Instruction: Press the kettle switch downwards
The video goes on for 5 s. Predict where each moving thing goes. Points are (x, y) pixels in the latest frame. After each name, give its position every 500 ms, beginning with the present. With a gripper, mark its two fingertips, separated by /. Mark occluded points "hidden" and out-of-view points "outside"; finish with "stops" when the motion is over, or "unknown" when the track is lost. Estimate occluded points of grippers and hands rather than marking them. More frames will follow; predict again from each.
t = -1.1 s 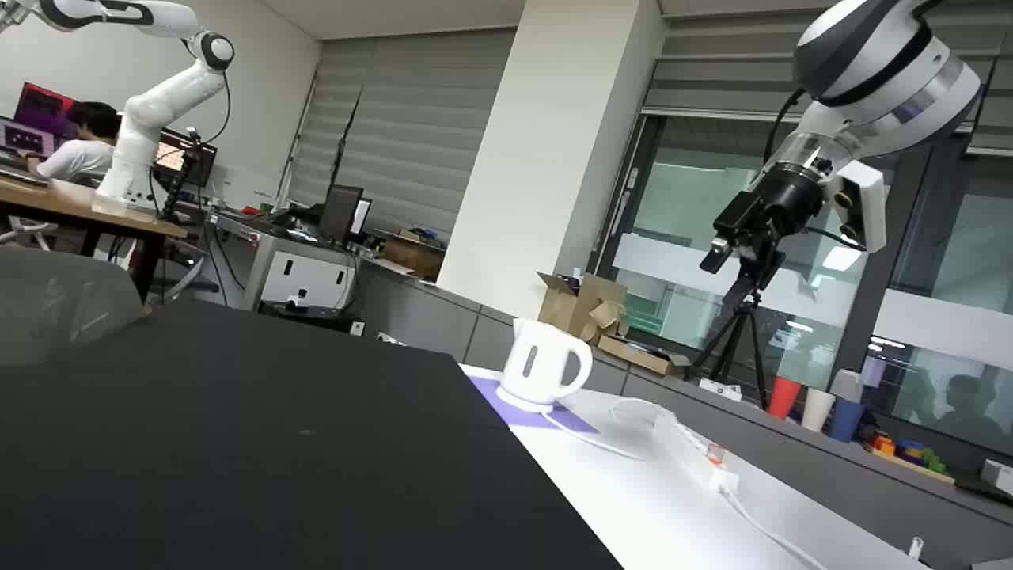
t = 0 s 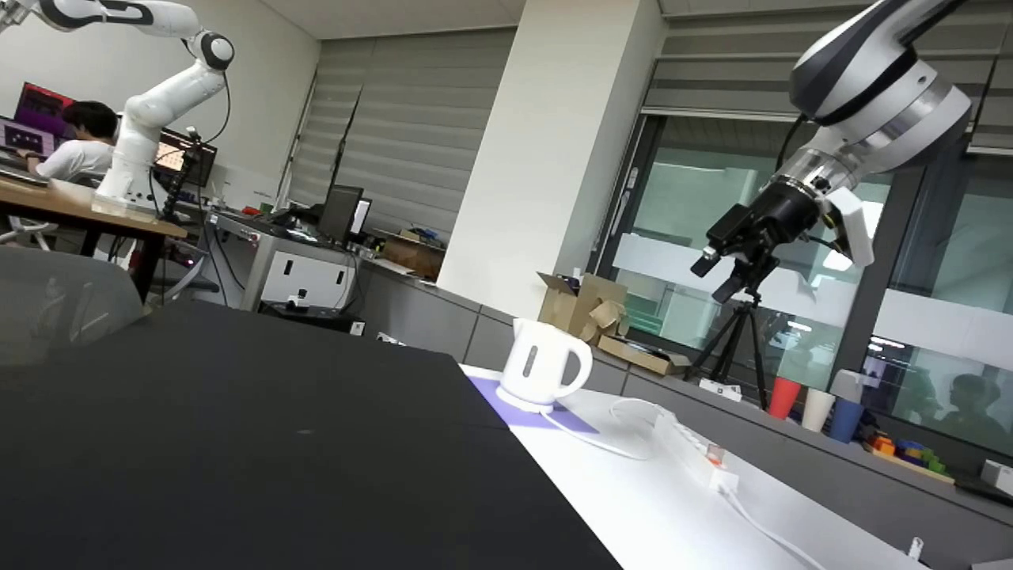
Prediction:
gripper: (718, 299)/(699, 276) (687, 321)/(676, 313) (647, 337)/(646, 337) (637, 348)/(637, 348) (636, 349)/(636, 348) (621, 346)/(621, 346) (604, 345)/(604, 344) (596, 343)/(596, 343) (592, 347)/(591, 347) (595, 349)/(594, 349) (593, 333)/(593, 333)

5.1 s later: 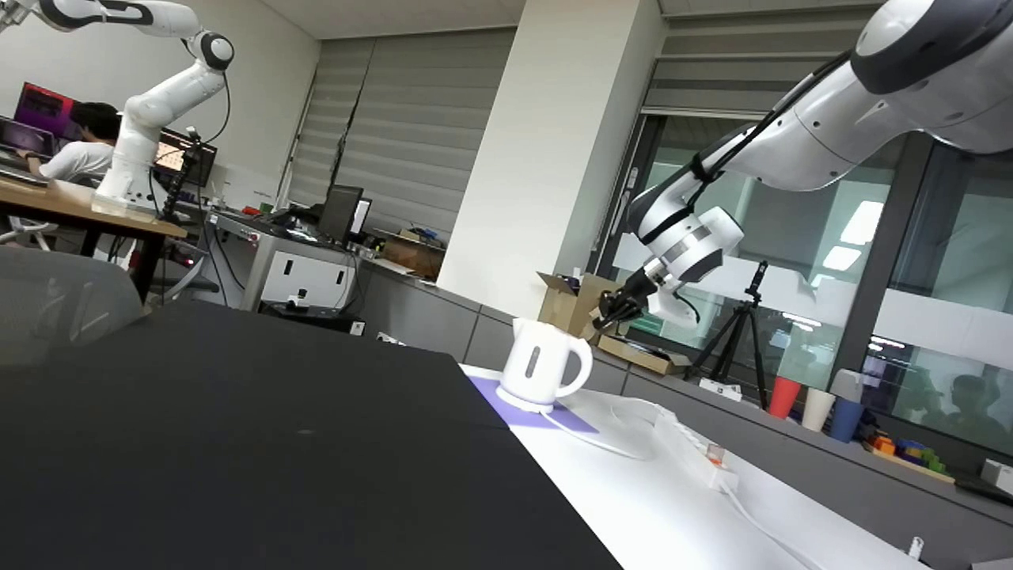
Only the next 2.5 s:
gripper: (597, 327)/(597, 327) (622, 320)/(622, 320) (622, 320)/(621, 320) (622, 323)/(615, 320) (629, 322)/(611, 315) (633, 321)/(611, 313)

